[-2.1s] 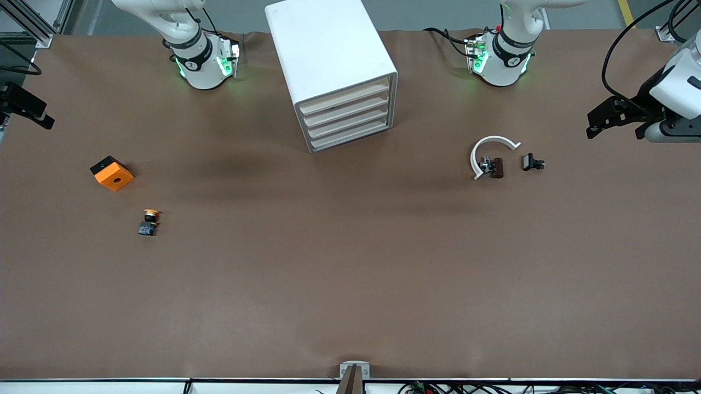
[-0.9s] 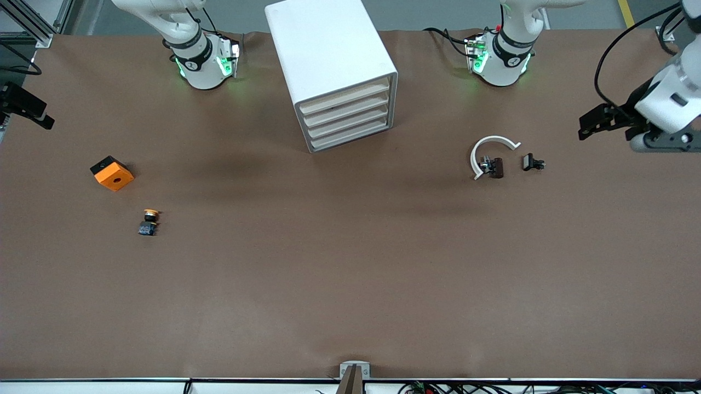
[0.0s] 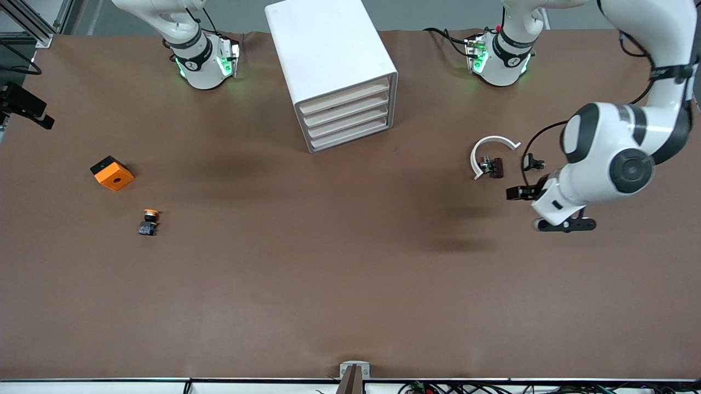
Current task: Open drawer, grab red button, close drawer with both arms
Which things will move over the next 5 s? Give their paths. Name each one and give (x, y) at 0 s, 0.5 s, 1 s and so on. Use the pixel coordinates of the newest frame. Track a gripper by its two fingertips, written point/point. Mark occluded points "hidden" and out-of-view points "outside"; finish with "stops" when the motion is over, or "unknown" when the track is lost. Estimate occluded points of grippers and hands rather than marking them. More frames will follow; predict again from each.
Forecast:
robot's left gripper: (511, 197)/(544, 196) (464, 203)/(494, 193) (429, 193)/(454, 175) (400, 190)/(417, 164) (389, 176)/(398, 148) (381, 160)/(384, 136) (372, 136)/(374, 118) (369, 119)/(371, 104) (364, 105)/(365, 92) stops

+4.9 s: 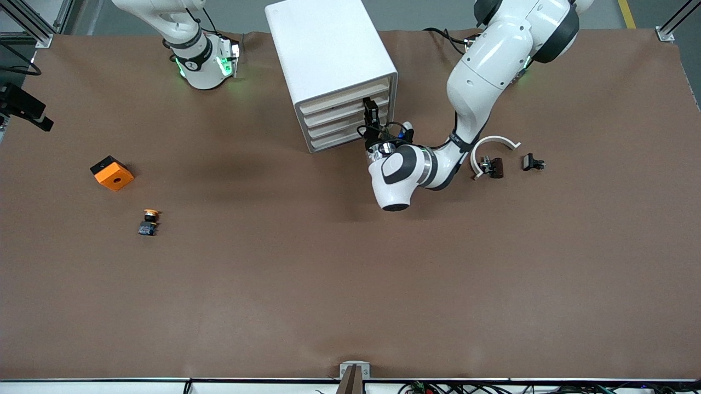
white drawer: (336, 76) (339, 86) (345, 102) (351, 119) (355, 131) stops
red push button: hidden (338, 104) (344, 118) (350, 133) (354, 145) stops
robot's left gripper: (365, 99)/(365, 97) (368, 105)/(368, 102) (375, 122)/(375, 119) (379, 141)/(379, 137) (386, 161)/(386, 157) (392, 179)/(391, 173) (399, 197)/(401, 175) (416, 204)/(429, 176) (428, 222)/(448, 198) (437, 241)/(462, 224) (450, 251)/(477, 239)
robot's right gripper: (3, 124)/(49, 127) (3, 124)/(50, 127) (3, 124)/(50, 127) (4, 124)/(50, 127) (4, 124)/(50, 127) (3, 124)/(50, 128) (1, 126)/(48, 129) outside/(46, 129) outside/(39, 135) (44, 178)/(84, 180) (86, 175)/(121, 185)

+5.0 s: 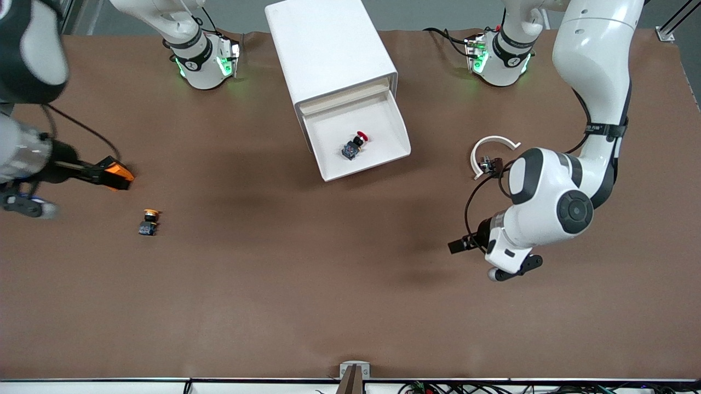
red push button: (354, 146) (354, 146) (354, 146) (354, 146) (354, 146) (354, 146) (353, 146) (342, 153) (264, 184) (186, 216) (183, 223)
robot's left gripper: (451, 248)/(478, 238) (479, 225)/(513, 222) (513, 211)/(549, 211) (542, 192)/(581, 194) (551, 182)/(592, 183) (555, 179)/(597, 180) (528, 180)/(567, 183) (487, 187)/(524, 186) (450, 197)/(483, 192) (400, 190)/(431, 184) (377, 181)/(406, 174)
robot's right gripper: (93, 174)/(128, 185) (221, 136)/(253, 156) (301, 125)/(328, 146) (332, 136)/(357, 155) (335, 140)/(359, 158) (340, 140)/(364, 157) (347, 146)/(359, 154) (330, 153)/(341, 161) (242, 187)/(256, 193) (180, 221)/(194, 224) (176, 230)/(189, 231)

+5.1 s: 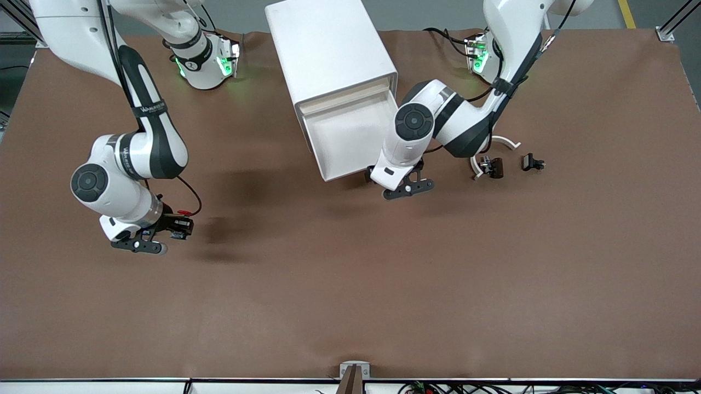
white drawer: (355, 132) (353, 127) (349, 116) (345, 103) (341, 91) (339, 82) (337, 77) stops
robot's left gripper: (375, 180)/(404, 173) (362, 171)/(390, 162) (350, 160)/(378, 150) (342, 151)/(369, 140) (333, 140)/(359, 128) (329, 137)/(354, 124) (327, 132)/(352, 118) (325, 138)/(350, 124) (357, 174)/(383, 158) (412, 185)/(443, 171) (462, 170)/(499, 160)
robot's right gripper: (176, 230)/(189, 232) (183, 228)/(195, 229) (178, 229)/(190, 230) (173, 230)/(185, 231) (169, 229)/(189, 231) (154, 234)/(183, 235) (114, 216)/(147, 217) (55, 189)/(95, 190) (31, 166)/(74, 168) outside/(42, 161) outside/(45, 142)

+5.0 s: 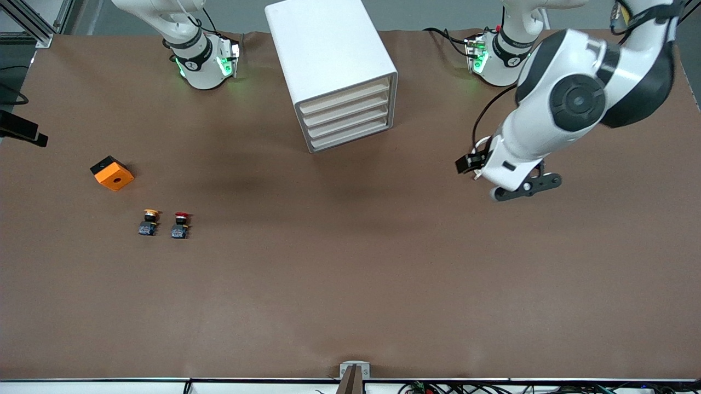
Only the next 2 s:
robot's left gripper: (466, 168)/(502, 159) (537, 138)/(579, 134) (574, 129)/(616, 127) (586, 138)/(630, 136) (586, 129)/(630, 127)
robot's right gripper: outside/(45, 141) (10, 121)/(54, 123) stops

